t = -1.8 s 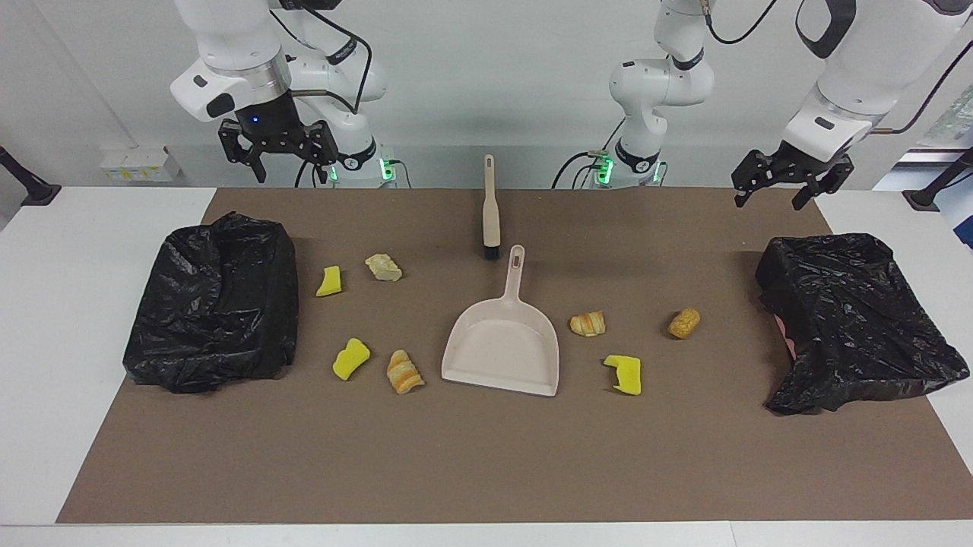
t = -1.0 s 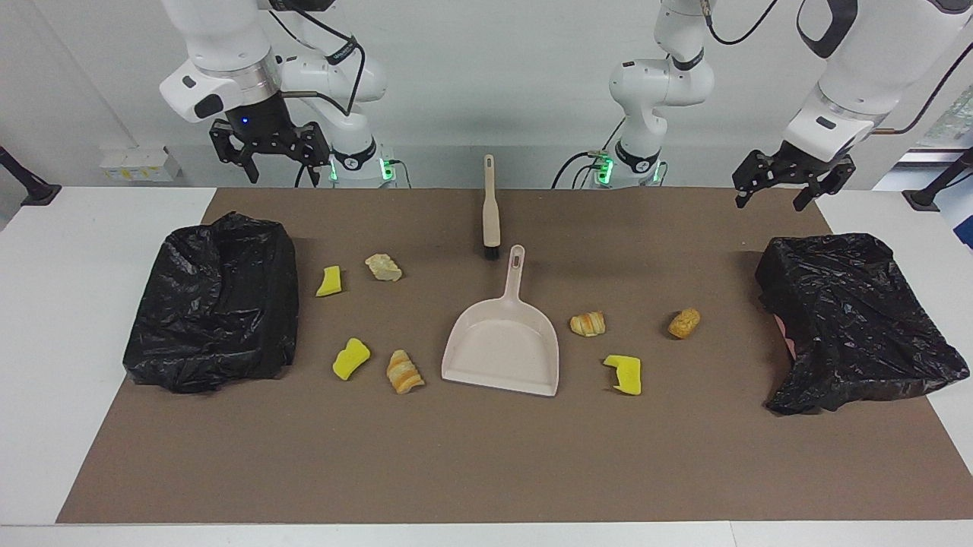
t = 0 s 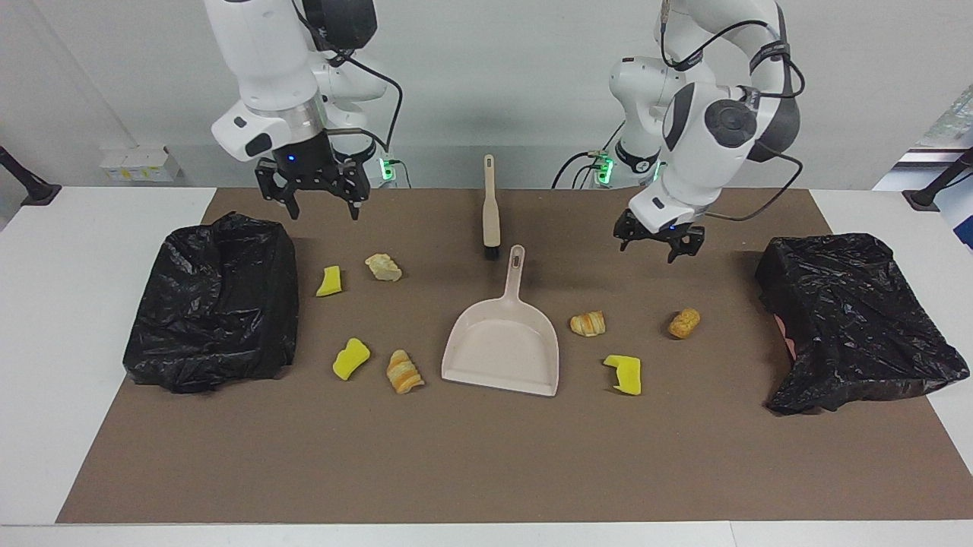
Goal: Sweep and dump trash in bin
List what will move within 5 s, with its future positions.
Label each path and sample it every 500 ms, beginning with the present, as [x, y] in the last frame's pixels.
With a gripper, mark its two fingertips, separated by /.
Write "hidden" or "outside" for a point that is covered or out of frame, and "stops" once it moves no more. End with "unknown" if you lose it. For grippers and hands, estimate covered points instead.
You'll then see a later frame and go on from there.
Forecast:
beige dustpan: [503, 337] [503, 337] [503, 337] [503, 337] [503, 337] [510, 337] [512, 342] [507, 343] [498, 325] [485, 314] [493, 317]
beige hand brush: [491, 210] hidden hidden hidden hidden hidden hidden [544, 230] [612, 255] [690, 274] [704, 293]
robot's left gripper: [627, 249]/[671, 259] [555, 233]/[594, 241] [511, 191]/[546, 199] [475, 182]/[509, 190] [470, 188]/[503, 193] [481, 190]/[494, 192] [498, 191]/[508, 191] [526, 205]/[536, 203] [586, 227]/[596, 224] [664, 254]/[673, 248] [685, 268]/[695, 265]
robot's right gripper: [294, 213]/[349, 214] [407, 264]/[456, 267] [461, 285]/[506, 291] [491, 286]/[532, 293] [493, 274]/[532, 280] [503, 275]/[517, 276] [501, 277]/[515, 276] [446, 288]/[460, 281] [430, 297]/[437, 285] [409, 310]/[411, 297] [432, 323]/[430, 310]

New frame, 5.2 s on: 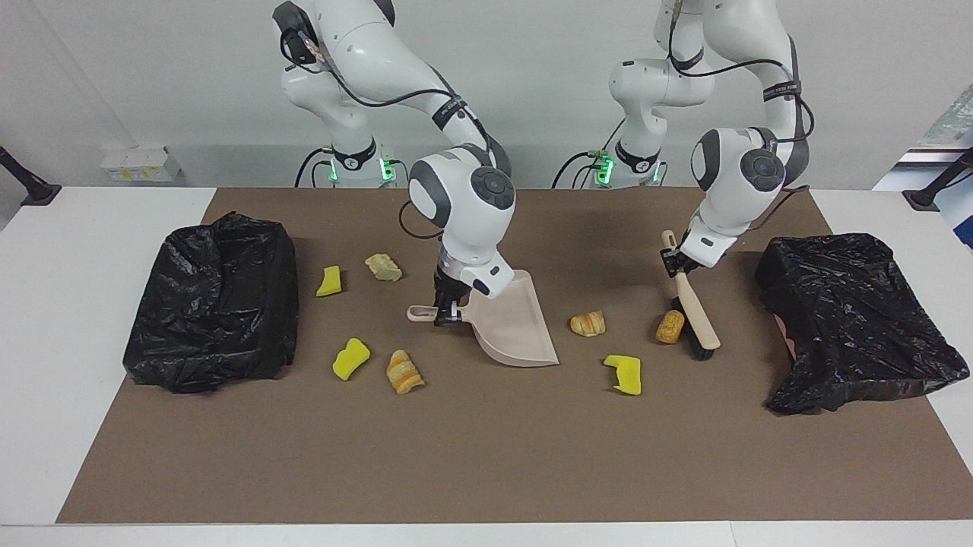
beige dustpan: [503, 318] [503, 322] [503, 324] [503, 324] [502, 325] [502, 327] [503, 330] [503, 331] [500, 333] [487, 336] [494, 332]
beige hand brush: [692, 302] [640, 316] [607, 315] [551, 299] [583, 304] [638, 334] [616, 330] [548, 307] [546, 292] [572, 286] [532, 277]
notched yellow sponge piece: [625, 374] [620, 378] [605, 380] [596, 375] [596, 375] [596, 375] [586, 372] [549, 359] [542, 352] [572, 348] [531, 339]
brown bread roll: [670, 327] [622, 343] [587, 345] [525, 339] [514, 339] [514, 339] [514, 340] [513, 342] [505, 341] [490, 345] [497, 340]
small striped croissant piece: [588, 324] [588, 324] [573, 316] [519, 309] [512, 311] [514, 313] [517, 316] [514, 316] [507, 315] stops
robot's left gripper: [671, 276]/[682, 274] [624, 287]/[634, 288] [594, 283]/[605, 284] [537, 267]/[547, 268] [562, 271]/[573, 271] [621, 302]/[632, 302] [605, 297]/[616, 299] [551, 270]/[561, 274] [550, 259]/[561, 263] [566, 249]/[578, 251] [526, 248]/[537, 250]

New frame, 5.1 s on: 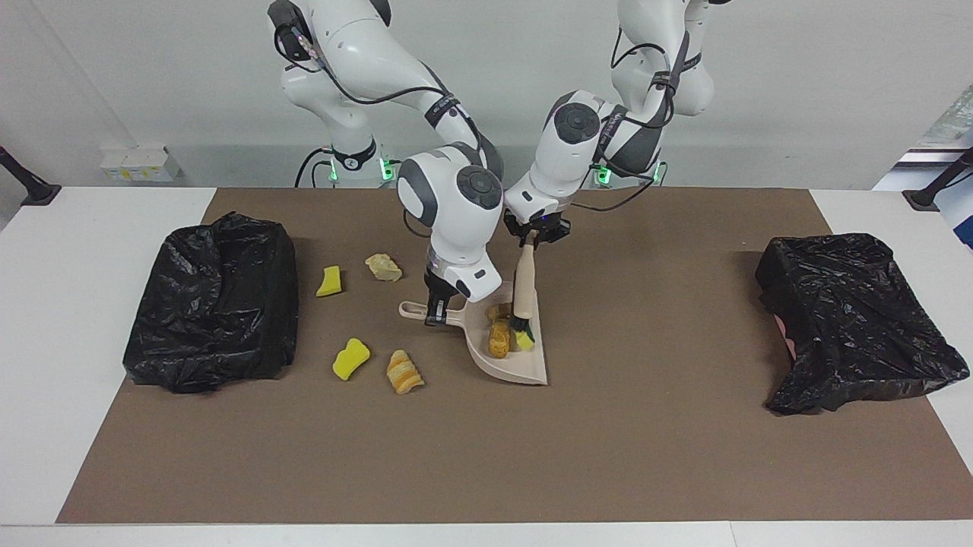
beige dustpan: [496, 331] [496, 330] [497, 328] [496, 326] [496, 320] [497, 318] [496, 318] [493, 320] [464, 321] [355, 303] [237, 274]
beige hand brush: [525, 275] [534, 240] [542, 235] [567, 233] [578, 244] [567, 266] [554, 274] [562, 282] [564, 281] [533, 250] [530, 238]
notched yellow sponge piece: [523, 337] [535, 295] [535, 295] [535, 294] [532, 286] [530, 284] [526, 286] [522, 289] [499, 288] [402, 269] [287, 245]
brown bread roll: [499, 339] [500, 337] [501, 336] [499, 335] [500, 329] [500, 327] [500, 327] [497, 329] [467, 330] [359, 314] [240, 284]
small striped croissant piece: [500, 313] [505, 307] [505, 305] [504, 303] [502, 299] [501, 296] [495, 297] [490, 299] [464, 297] [364, 279] [251, 251]
robot's left gripper: [521, 245]/[532, 247] [536, 209]/[547, 211] [547, 201]/[557, 205] [571, 193]/[582, 197] [564, 210]/[575, 209] [554, 240]/[564, 238] [522, 249]/[531, 248] [547, 264]/[556, 262] [543, 259]/[552, 256] [512, 219]/[521, 218] [517, 224]/[540, 220]
robot's right gripper: [429, 324]/[430, 312] [430, 324]/[431, 311] [431, 323]/[432, 310] [430, 321]/[431, 308] [431, 321]/[431, 308] [432, 321]/[431, 308] [432, 321]/[431, 308] [429, 323]/[429, 310] [401, 328]/[402, 314] [274, 310]/[278, 296] [141, 273]/[148, 260]

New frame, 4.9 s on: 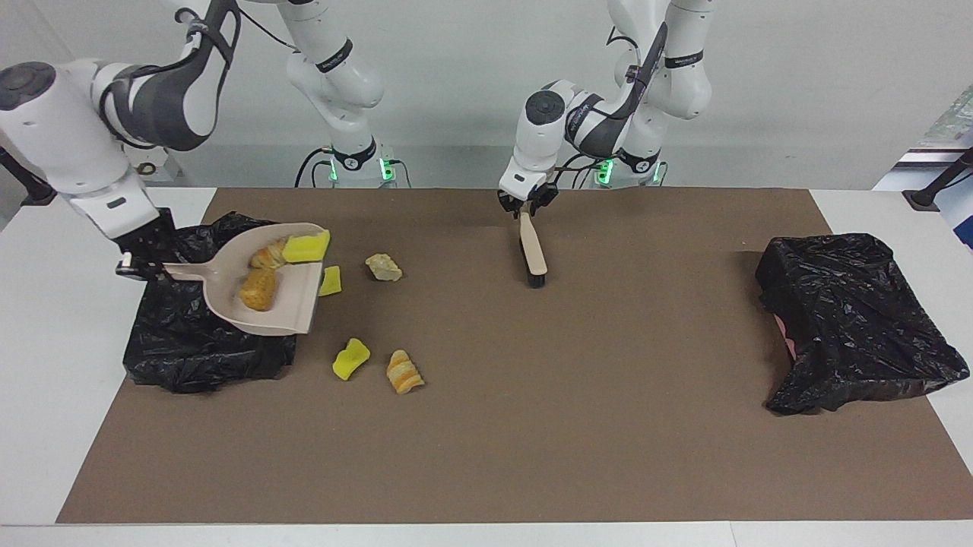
beige dustpan: [254, 278] [195, 265] [184, 264] [176, 250] [170, 233] [217, 252] [329, 305] [432, 365] [501, 392] [536, 396] [546, 395]
notched yellow sponge piece: [306, 246] [243, 245] [245, 258] [254, 259] [253, 262] [250, 269] stops
brown bread roll: [258, 289] [196, 274] [200, 278] [246, 286] stops
small striped croissant piece: [269, 255] [207, 243] [208, 249] [229, 250] stops
robot's left gripper: [514, 218]/[529, 215] [546, 240]/[584, 235] [625, 238]/[668, 237] [702, 228]/[749, 234] [755, 209]/[804, 213] [767, 189]/[822, 192] [769, 190]/[823, 192] [767, 190]/[821, 192] [765, 192]/[819, 194] stops
robot's right gripper: [168, 282]/[174, 268] [96, 261]/[101, 247] [99, 255]/[101, 241] [93, 219]/[96, 204] [68, 182]/[74, 168] [123, 201]/[132, 189] [261, 237]/[276, 230] [389, 290]/[405, 286] [487, 317]/[502, 317] [521, 322]/[535, 322] [526, 323]/[541, 323]

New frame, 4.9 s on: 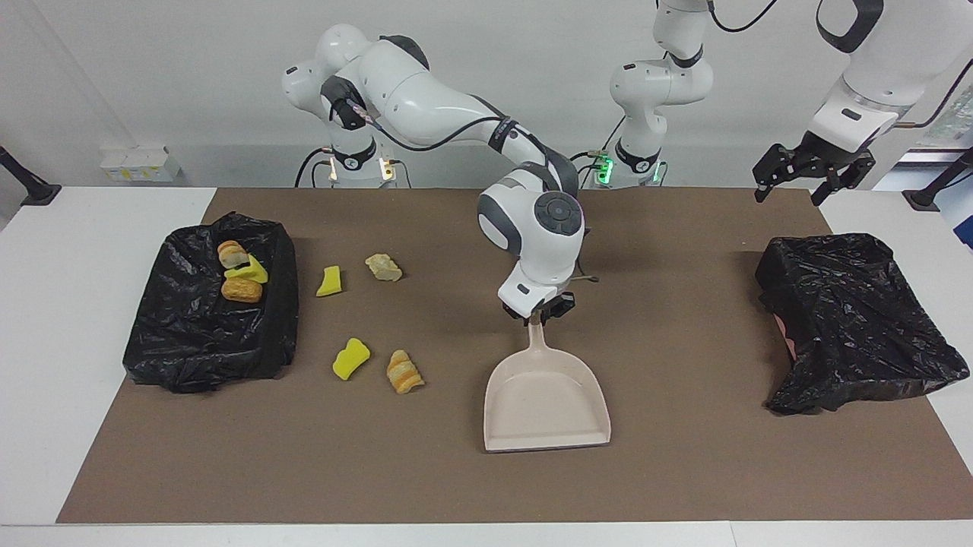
beige dustpan: [546, 395] [546, 395] [546, 395] [546, 395] [546, 395] [546, 395] [546, 395] [555, 393] [565, 391] [563, 375] [555, 345]
beige hand brush: hidden hidden [529, 237] [529, 237] [529, 237] [526, 234] [499, 231] [421, 235] [341, 238] [332, 233] [361, 240]
yellow sponge wedge: [330, 283] [330, 283] [330, 283] [330, 283] [330, 283] [330, 283] [330, 283] [330, 283] [330, 283] [333, 283] [356, 291]
robot's left gripper: [762, 198]/[815, 201] [760, 197]/[813, 200] [741, 203]/[796, 207] [651, 250]/[703, 256] [578, 300]/[626, 305] [539, 323]/[585, 327] [521, 329]/[563, 331] [534, 333]/[548, 333] [564, 326]/[579, 328] [590, 314]/[603, 320] [599, 306]/[608, 317]
robot's right gripper: [526, 323]/[540, 323] [523, 314]/[553, 314] [529, 247]/[570, 246] [520, 216]/[556, 212] [504, 194]/[534, 193] [514, 196]/[523, 196] [500, 189]/[510, 190] [429, 182]/[439, 187] [369, 195]/[378, 202] [351, 187]/[360, 193] [370, 194]/[380, 199]

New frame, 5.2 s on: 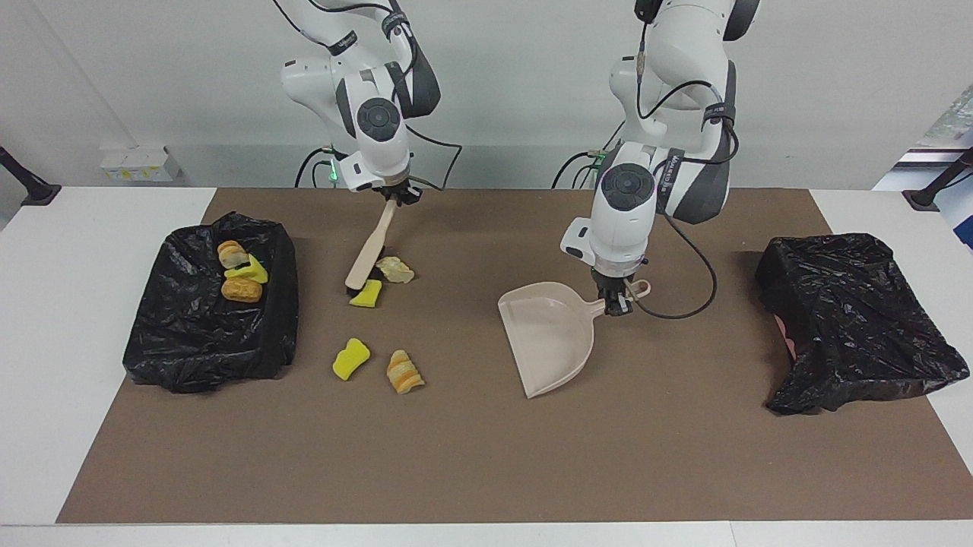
beige dustpan: [552, 331] [537, 309] [526, 295] [524, 294] [523, 294] [524, 301] [526, 305] [527, 303] [526, 299] [529, 300] [538, 302]
beige hand brush: [374, 243] [409, 267] [473, 275] [453, 294] [423, 315] [337, 350] [328, 355] [407, 340] [482, 309] [481, 288] [465, 286]
yellow sponge wedge: [366, 295] [403, 319] [479, 324] [509, 315] [535, 308] [539, 313] [545, 315] [545, 310] [544, 306] [552, 297] [562, 302]
pale bread chunk: [395, 269] [433, 277] [483, 269] [488, 272] [491, 276] [491, 285] [493, 293] [494, 290] [495, 278] [507, 277] [521, 283]
rounded yellow sponge piece: [351, 359] [351, 359] [351, 359] [351, 359] [351, 359] [351, 359] [366, 354] [426, 333] [494, 299] [503, 297] [502, 318]
large striped croissant piece: [404, 372] [404, 372] [404, 372] [404, 372] [404, 372] [404, 372] [409, 373] [436, 369] [514, 331] [540, 306] [550, 310]
robot's left gripper: [603, 300]/[609, 312] [587, 286]/[590, 298] [571, 269]/[574, 280] [569, 266]/[573, 277] [571, 268]/[575, 278] [570, 269]/[576, 279] [569, 264]/[577, 273] [569, 261]/[577, 270] [570, 260]/[577, 270] [573, 265]/[580, 275] [594, 275]/[599, 287]
robot's right gripper: [390, 200]/[400, 204] [422, 223]/[432, 226] [475, 228]/[486, 229] [476, 227]/[488, 226] [418, 262]/[430, 262] [332, 287]/[345, 289] [316, 297]/[329, 297] [390, 285]/[402, 283] [458, 256]/[469, 252] [448, 235]/[460, 231] [443, 234]/[454, 232]

